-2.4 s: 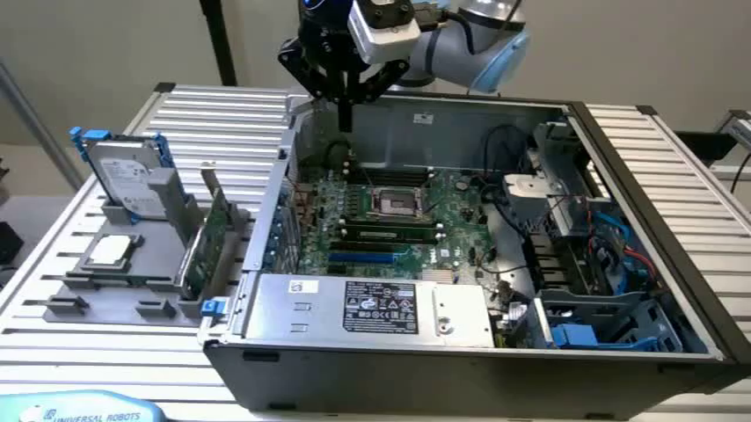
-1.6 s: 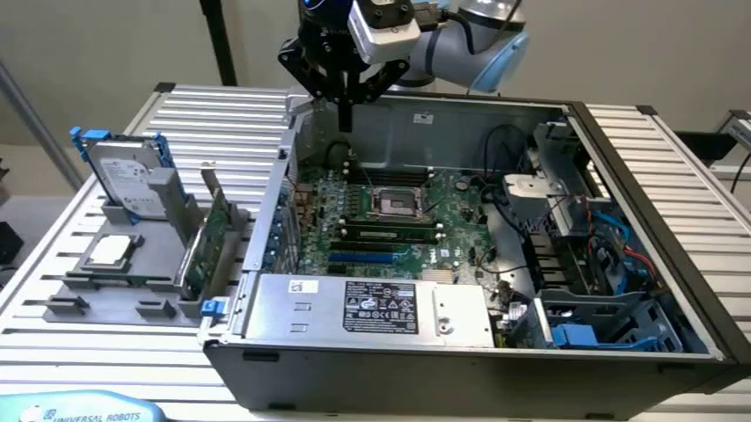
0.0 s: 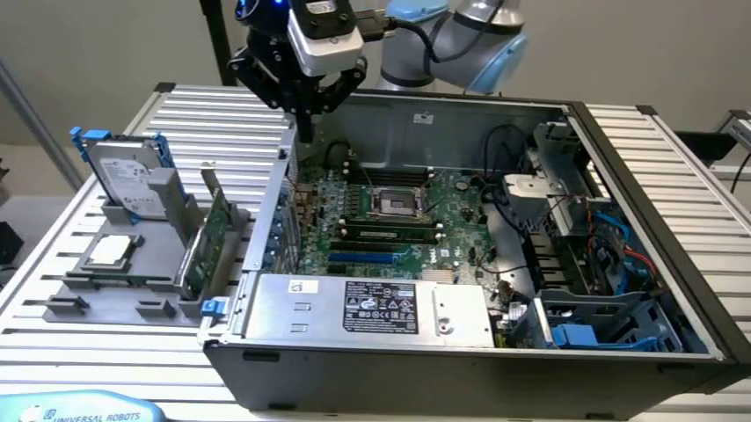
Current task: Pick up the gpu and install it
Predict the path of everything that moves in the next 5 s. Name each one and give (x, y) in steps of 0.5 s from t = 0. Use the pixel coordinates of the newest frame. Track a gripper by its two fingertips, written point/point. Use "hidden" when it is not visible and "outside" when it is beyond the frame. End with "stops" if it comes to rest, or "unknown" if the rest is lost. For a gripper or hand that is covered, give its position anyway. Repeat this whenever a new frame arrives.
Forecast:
gripper: (309, 141)/(308, 141) (288, 142)/(287, 142) (266, 143)/(266, 143) (245, 144)/(244, 144) (223, 145)/(223, 145) (202, 146)/(202, 146) (181, 149)/(181, 149) (165, 150)/(164, 150) stops

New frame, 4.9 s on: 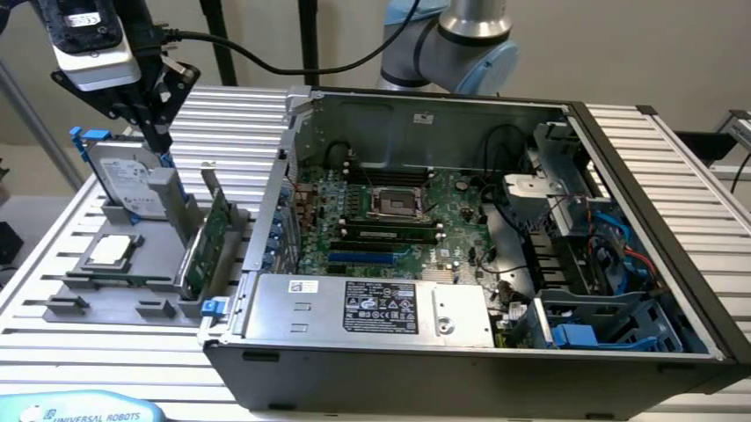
gripper: (165, 150)/(164, 150) (174, 151)/(155, 149) (181, 150)/(148, 148) (184, 155)/(149, 153) (186, 162)/(152, 160) (188, 169)/(154, 167) (190, 176)/(157, 174) (192, 183)/(159, 181) (194, 190)/(161, 188) (196, 198)/(163, 196) (198, 205)/(166, 203)

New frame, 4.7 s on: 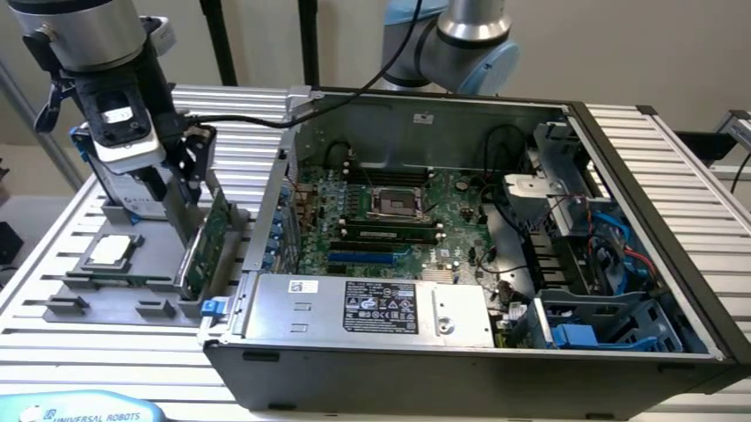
gripper: (197, 201)/(164, 199) (199, 207)/(168, 206) (202, 213)/(171, 211) (204, 219)/(173, 218) (207, 225)/(176, 223) (209, 230)/(179, 228) (210, 234)/(181, 233) (212, 239)/(183, 237) stops

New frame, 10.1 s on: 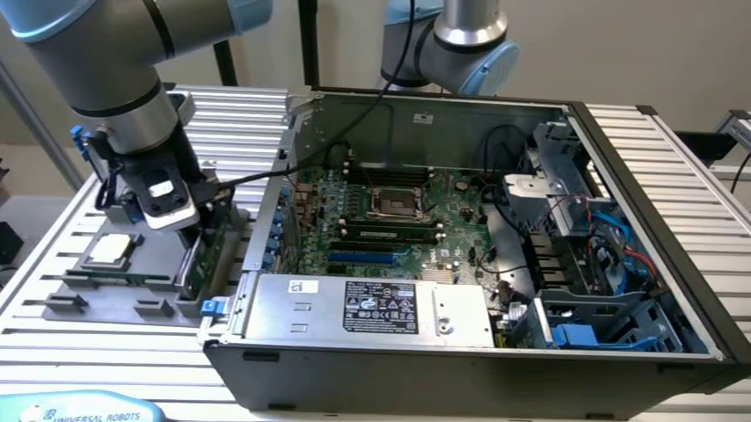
green graphics card: (205, 243) (206, 243) (207, 243) (208, 243) (208, 243) (208, 243) (205, 238) (201, 232) (197, 222) (192, 212) (188, 201)
gripper: (211, 243)/(199, 243) (212, 243)/(199, 243) (212, 243)/(199, 243) (212, 243)/(199, 243) (212, 243)/(199, 243) (211, 242)/(199, 243) (210, 239)/(197, 239) (206, 232)/(193, 232) (202, 221)/(189, 221) (198, 208)/(184, 208) (195, 195)/(181, 195)

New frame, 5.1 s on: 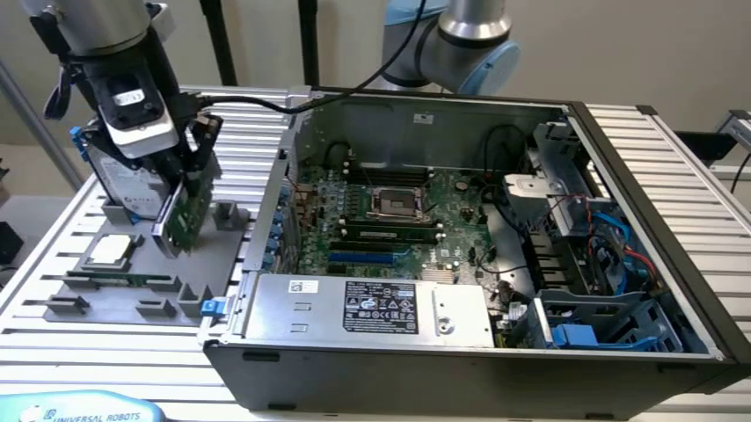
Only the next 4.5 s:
green graphics card: (188, 199) (188, 190) (191, 179) (199, 163) (217, 147) (234, 133) (253, 124) (276, 124) (299, 128) (322, 134)
gripper: (195, 192)/(180, 192) (195, 178)/(180, 178) (200, 162)/(184, 163) (212, 146)/(196, 146) (229, 128)/(212, 128) (247, 111)/(229, 111) (267, 104)/(249, 103) (290, 104)/(272, 104) (313, 106)/(295, 105) (336, 112)/(319, 111)

